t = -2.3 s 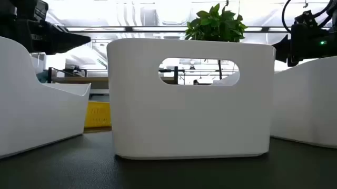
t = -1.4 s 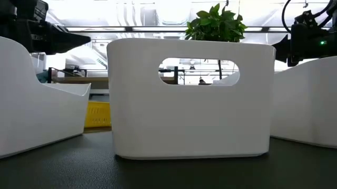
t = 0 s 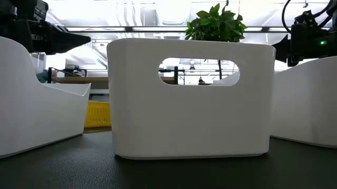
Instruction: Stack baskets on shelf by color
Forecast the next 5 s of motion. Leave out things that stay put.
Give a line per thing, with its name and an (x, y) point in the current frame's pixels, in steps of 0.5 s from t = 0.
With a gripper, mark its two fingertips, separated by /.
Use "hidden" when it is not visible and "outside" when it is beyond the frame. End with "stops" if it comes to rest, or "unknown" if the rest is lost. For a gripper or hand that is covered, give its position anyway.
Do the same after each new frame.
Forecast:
left gripper: (90, 39)/(90, 40) (90, 39)/(90, 40) (90, 39)/(90, 40) (88, 25)/(88, 27) (83, 4)/(82, 5) (86, 4)/(86, 5) (92, 10)/(92, 12) (99, 15)/(100, 18) (105, 16)/(106, 19) (104, 12)/(105, 14) (102, 7)/(103, 10)
right gripper: (259, 51)/(259, 53) (259, 51)/(259, 53) (259, 51)/(259, 53) (259, 50)/(259, 51) (259, 42)/(259, 44) (247, 27)/(249, 28) (234, 10)/(235, 11) (223, 5)/(222, 2) (214, 20)/(209, 15) (206, 29)/(198, 27) (204, 19)/(193, 15)

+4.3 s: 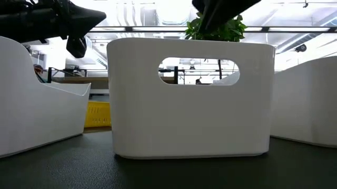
white basket with slot handles: (191, 98) (191, 98) (191, 98) (191, 98) (182, 96) (180, 55) (147, 13) (146, 14) (146, 48) (155, 62) (154, 65)
left gripper: (105, 14)/(106, 16) (103, 9)/(104, 12) (101, 4)/(102, 7) (102, 1)/(102, 1) (89, 0)/(89, 0) (83, 0)/(83, 0) outside outside outside outside outside
right gripper: (206, 33)/(200, 32) (205, 23)/(195, 20) (204, 13)/(190, 8) (213, 38)/(188, 55) (189, 80)/(179, 79) (187, 3)/(182, 0) outside (145, 0)/(143, 0) (143, 35)/(145, 32) (150, 57)/(152, 55) (148, 57)/(150, 54)

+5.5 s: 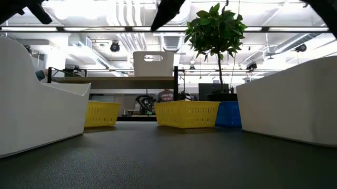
yellow plastic basket: (94, 114) (94, 114) (94, 114) (94, 114) (94, 114) (94, 114) (94, 114) (94, 114) (94, 114) (94, 113) (103, 93)
left gripper: outside outside outside (131, 5)/(131, 7) (152, 8)/(152, 11) (133, 35)/(131, 37) (115, 62)/(111, 63) (101, 87)/(95, 85) (106, 101)/(95, 95) (107, 110)/(96, 101) (109, 86)/(104, 83)
right gripper: (152, 31)/(153, 28) (180, 16)/(181, 13) (205, 3)/(205, 1) (213, 0)/(214, 0) (207, 19)/(208, 17) (214, 20)/(214, 18) (220, 21)/(221, 19) (225, 22)/(226, 19) (225, 22)/(225, 20) (224, 22)/(225, 20) (225, 24)/(226, 23)

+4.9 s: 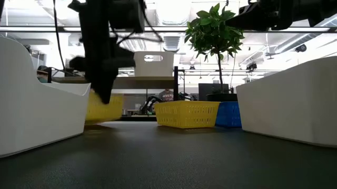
yellow plastic basket: (97, 108) (127, 37) (126, 11) (118, 26) (116, 57) (116, 66) (117, 69) stops
left gripper: (106, 103)/(101, 100) (123, 16)/(118, 14) (117, 3)/(119, 2) (112, 19)/(114, 18) (112, 52)/(114, 50) (112, 63)/(115, 60) (113, 68)/(115, 63) (113, 56)/(115, 53) (111, 35)/(113, 34) (106, 25)/(109, 24) (105, 35)/(108, 33)
right gripper: (225, 24)/(225, 22) (226, 27)/(226, 25) (226, 29)/(227, 27) (226, 31)/(227, 29) stops

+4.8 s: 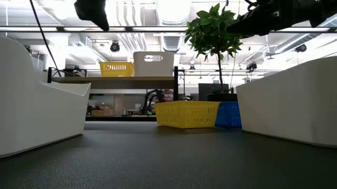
blue plastic basket: hidden hidden hidden hidden hidden hidden hidden hidden hidden (19, 33) (79, 18)
white open-front bin: (35, 100) (35, 100) (35, 100) (35, 100) (35, 100) (35, 100) (35, 100) (35, 100) (35, 100) (41, 100) (43, 100)
left gripper: (106, 30)/(108, 29) (103, 41)/(106, 39) (120, 43)/(123, 41) (97, 38)/(100, 37) outside outside outside outside (0, 71)/(0, 69) (0, 23)/(0, 22) (86, 2)/(88, 2)
right gripper: (226, 32)/(226, 29) (225, 33)/(226, 31) (226, 41)/(226, 39) (227, 45)/(228, 43) stops

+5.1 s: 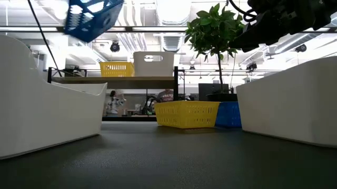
blue plastic basket: (94, 14) (94, 23) (90, 48) (94, 61) (87, 66) (83, 70) stops
left gripper: (107, 0)/(110, 0) (103, 7)/(105, 6) (102, 38)/(104, 37) (108, 53)/(110, 51) (102, 59)/(104, 58) (98, 61)/(103, 61) (101, 43)/(106, 41) (108, 16)/(112, 14) outside outside outside
right gripper: (228, 46)/(229, 44) (229, 47)/(230, 45) (230, 47)/(230, 45) (230, 48)/(231, 46) (230, 48)/(231, 46) (230, 48)/(231, 46) (230, 48)/(231, 46) (227, 47)/(227, 45) (205, 45)/(206, 43) (201, 78)/(195, 78) (197, 87)/(193, 86)

